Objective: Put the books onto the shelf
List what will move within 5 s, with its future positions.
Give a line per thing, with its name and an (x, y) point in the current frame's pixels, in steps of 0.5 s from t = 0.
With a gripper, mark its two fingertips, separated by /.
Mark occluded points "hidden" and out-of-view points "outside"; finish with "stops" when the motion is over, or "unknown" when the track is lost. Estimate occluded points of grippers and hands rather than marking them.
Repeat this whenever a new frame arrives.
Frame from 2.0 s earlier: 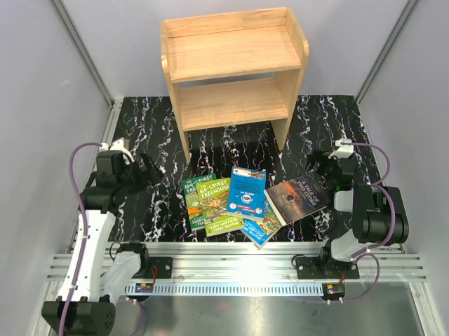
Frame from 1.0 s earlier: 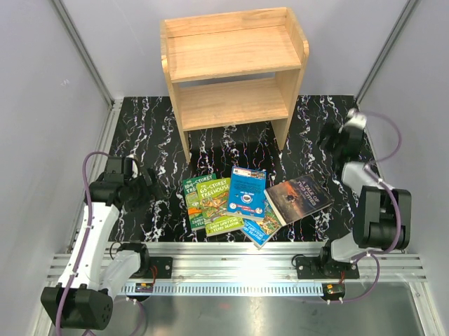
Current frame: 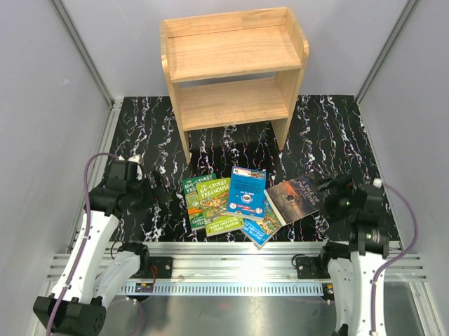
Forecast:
dark A Tale of Two Cities book: (298, 199) (298, 199) (298, 198) (298, 195) (298, 186) (304, 186) (321, 172) (317, 113) (283, 40) (239, 48) (214, 50)
robot's right gripper: (310, 181)/(317, 202) (301, 208)/(305, 231) (301, 211)/(308, 234) (300, 200)/(307, 221) (305, 196)/(306, 199) (313, 191)/(315, 194) (326, 179)/(329, 184) (337, 108)/(340, 112) (332, 10)/(332, 14) (252, 48)/(254, 51) (226, 52)/(228, 55)

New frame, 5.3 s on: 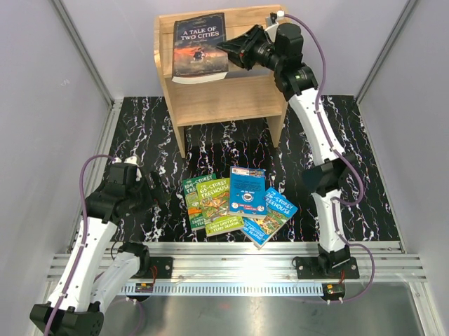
dark A Tale of Two Cities book: (200, 48) (193, 50) (189, 54) (187, 57) (187, 57) (187, 57) (188, 53) (190, 50) stops
robot's left gripper: (145, 206)/(169, 197) (145, 206)/(169, 197) (145, 207)/(169, 199) (145, 207)/(169, 199) (145, 207)/(169, 198) (145, 207)/(169, 198) (145, 207)/(168, 198) (145, 207)/(168, 198) (144, 207)/(168, 198) (168, 203)/(192, 198) (208, 200)/(230, 198)
robot's right gripper: (217, 48)/(218, 51) (198, 30)/(203, 48) (216, 42)/(229, 60) (232, 74)/(242, 83) (206, 112)/(208, 113) (199, 102)/(200, 103) (205, 92)/(206, 92) (206, 84)/(208, 85) (222, 113)/(235, 121) (253, 179)/(273, 191) (257, 192)/(276, 204)

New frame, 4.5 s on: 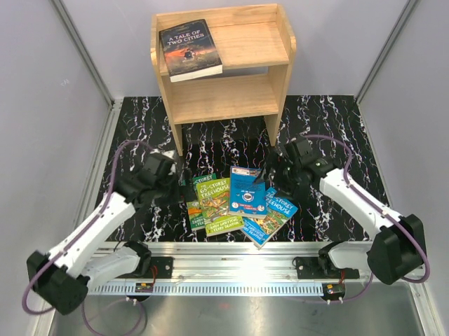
blue book with round logo: (248, 192) (248, 192) (247, 189) (247, 187) (237, 173) (219, 148) (201, 124) (193, 107) stops
robot's left gripper: (173, 202)/(196, 198) (210, 200)/(232, 198) (231, 203)/(249, 197) (238, 204)/(241, 203) (235, 204)/(237, 203) (217, 190)/(220, 190) (198, 153)/(201, 152) (190, 125)/(191, 123) (185, 121)/(186, 118) (175, 129)/(181, 110) (161, 141)/(173, 124)
robot's right gripper: (255, 182)/(274, 194) (256, 193)/(275, 204) (249, 194)/(262, 204) (250, 195)/(252, 197) (251, 193)/(267, 203) (260, 191)/(278, 202) (268, 201)/(287, 212) (269, 206)/(288, 217) (265, 202)/(285, 213) (258, 196)/(277, 206) (226, 158)/(230, 160)

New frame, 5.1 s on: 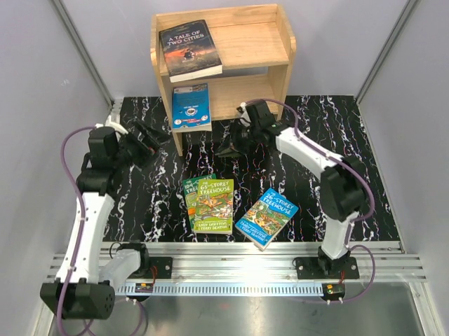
dark A Tale of Two Cities book: (190, 50) (189, 48) (186, 44) (186, 41) stops
blue book with round logo: (192, 107) (189, 104) (187, 100) (189, 92) (191, 89) stops
lime green 65-Storey Treehouse book: (214, 206) (214, 206) (214, 206) (214, 206) (214, 206) (215, 206) (216, 204) (219, 202) (228, 200) (223, 152) (208, 72)
dark green 104-Storey Treehouse book: (203, 202) (203, 202) (203, 202) (203, 202) (203, 202) (204, 201) (207, 200) (211, 199) stops
wooden shelf: (222, 74) (220, 72) (217, 69) stops
robot's left gripper: (158, 152)/(171, 136) (153, 187)/(168, 171) (155, 193)/(170, 177) (155, 192)/(171, 176) (161, 194)/(178, 180) (178, 208)/(195, 196) (193, 209)/(212, 199) (197, 211)/(216, 201) (197, 211)/(216, 201) (193, 194)/(211, 186) (184, 203)/(203, 195)
robot's right gripper: (217, 154)/(220, 155) (199, 138)/(201, 140) (192, 131)/(195, 134) (191, 115)/(193, 119) (199, 119)/(209, 132) (232, 188)/(249, 197) (231, 199)/(248, 208) (229, 200)/(238, 204) (237, 197)/(242, 199) (237, 164)/(242, 164) (227, 54)/(230, 55)

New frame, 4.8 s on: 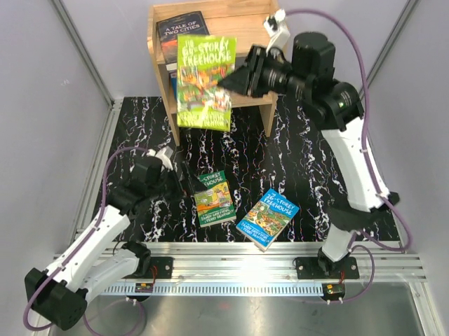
lime green 65-Storey Treehouse book: (206, 83) (214, 51) (234, 75) (234, 85) (223, 80) (204, 55) (185, 30) (178, 29) (176, 36) stops
robot's left gripper: (187, 194)/(206, 187) (184, 186)/(203, 179) (190, 98)/(211, 96) (214, 104)/(218, 103) (204, 87)/(207, 86) (195, 46)/(197, 42) (168, 33)/(172, 13) (156, 36)/(158, 11) (161, 54)/(168, 31) (152, 72)/(163, 51) (147, 64)/(158, 43)
robot's right gripper: (220, 83)/(225, 84) (226, 54)/(229, 57) (246, 74)/(248, 76) (244, 91)/(246, 94) (245, 87)/(253, 97) (255, 109)/(262, 117) (250, 115)/(259, 124) (243, 115)/(252, 125) (238, 113)/(247, 125) (238, 117)/(247, 130) (238, 118)/(247, 131)

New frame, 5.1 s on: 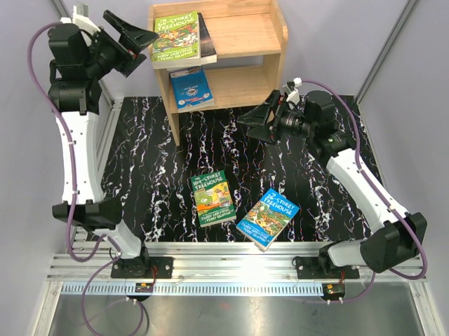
robot's left gripper: (143, 54)/(154, 34) (145, 101)/(158, 87) (145, 155)/(161, 144) (144, 174)/(162, 162) (141, 182)/(160, 172) (143, 188)/(162, 177) (160, 206)/(175, 191) (170, 203)/(188, 189) (191, 205)/(209, 193) (201, 201)/(216, 189) (199, 205)/(214, 194)
robot's right gripper: (239, 120)/(247, 133) (234, 87)/(234, 87) (222, 49)/(222, 49) (210, 52)/(210, 52) (205, 52)/(205, 53) (221, 51)/(238, 63) (257, 123)/(276, 133) (242, 175)/(262, 182) (230, 183)/(248, 191) (222, 190)/(234, 195) (223, 195)/(224, 195)

